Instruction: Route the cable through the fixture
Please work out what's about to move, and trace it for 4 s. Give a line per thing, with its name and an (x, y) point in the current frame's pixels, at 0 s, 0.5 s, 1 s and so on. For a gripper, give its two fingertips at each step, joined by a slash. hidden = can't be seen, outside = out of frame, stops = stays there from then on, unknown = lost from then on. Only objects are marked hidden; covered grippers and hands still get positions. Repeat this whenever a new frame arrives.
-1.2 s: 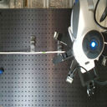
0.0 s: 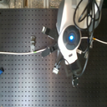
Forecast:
white cable with colored markers: (55, 48) (55, 50) (55, 50) (55, 51) (54, 52) (54, 53) (55, 52) (54, 53) (54, 53)
robot's right gripper: (63, 46)/(63, 45) (62, 49)/(61, 48) (58, 48)/(58, 47) (57, 48)/(56, 47) (56, 49)/(55, 48) (56, 50)/(55, 49) (55, 50)/(54, 49) (53, 51)/(52, 50) (52, 52)/(52, 52)

